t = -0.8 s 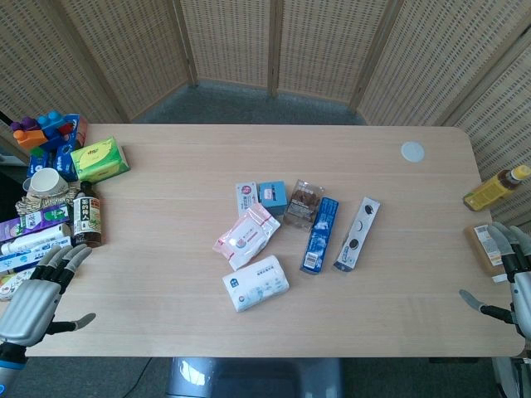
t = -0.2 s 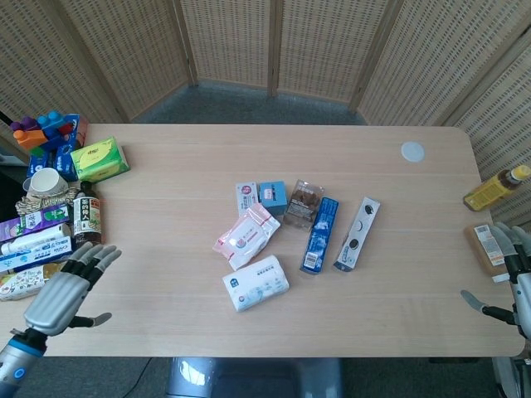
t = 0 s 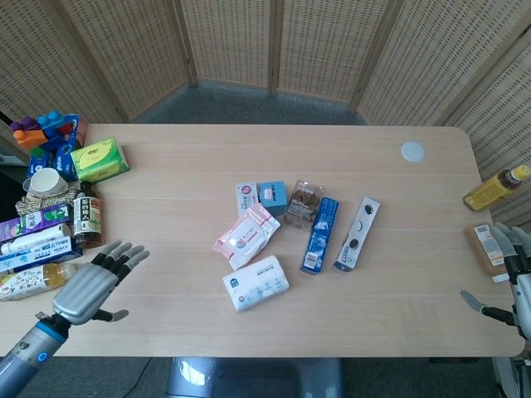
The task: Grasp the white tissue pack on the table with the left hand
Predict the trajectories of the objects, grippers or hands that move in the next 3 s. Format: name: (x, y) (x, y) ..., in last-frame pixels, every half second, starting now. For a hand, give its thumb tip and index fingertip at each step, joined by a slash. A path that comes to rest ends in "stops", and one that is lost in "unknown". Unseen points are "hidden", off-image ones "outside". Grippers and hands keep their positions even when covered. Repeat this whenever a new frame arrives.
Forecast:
white tissue pack: (256, 284) (256, 284) (256, 284) (256, 284) (260, 282) (252, 272) (244, 264)
pink wet wipes pack: (246, 236) (246, 236) (246, 236) (246, 236) (246, 236) (233, 235) (219, 233)
left robot hand: (128, 312)/(149, 253) (167, 305)/(207, 261) (203, 291)/(244, 261) (230, 290)/(268, 265) (242, 290)/(277, 264) (234, 284)/(262, 258) (225, 277)/(246, 253)
right robot hand: (461, 292)/(490, 227) (461, 291)/(491, 227) (465, 290)/(498, 225) (468, 289)/(503, 225) stops

